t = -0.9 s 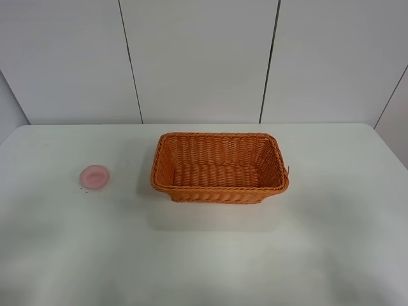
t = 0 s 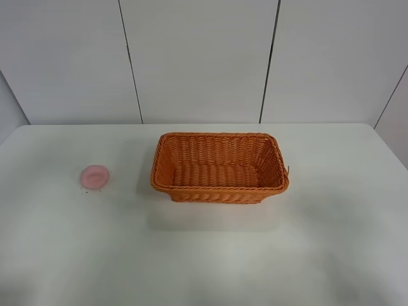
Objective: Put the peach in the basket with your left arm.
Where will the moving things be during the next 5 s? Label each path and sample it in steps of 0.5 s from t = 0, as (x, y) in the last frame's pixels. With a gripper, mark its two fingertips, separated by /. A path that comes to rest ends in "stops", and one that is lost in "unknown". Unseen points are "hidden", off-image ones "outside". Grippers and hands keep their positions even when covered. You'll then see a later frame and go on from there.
flat pink peach: (95, 177) (95, 177) (95, 177) (94, 177) (89, 161) (119, 133) (163, 116) (195, 145) (210, 164) (206, 171) (204, 175)
black robot gripper: outside outside (73, 164)/(103, 163) (81, 179)/(105, 179) (84, 159)/(89, 163) (114, 132)/(119, 136) (160, 116)/(164, 121) (193, 145)/(199, 150) (192, 148)/(203, 153) (152, 124)/(175, 129) (106, 111)/(135, 113)

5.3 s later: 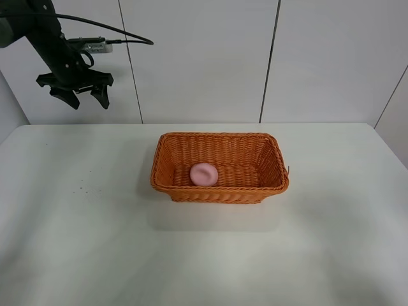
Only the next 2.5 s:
black robot gripper: (76, 109)/(106, 108) (50, 132)/(85, 132) (5, 180)/(48, 181) outside outside outside

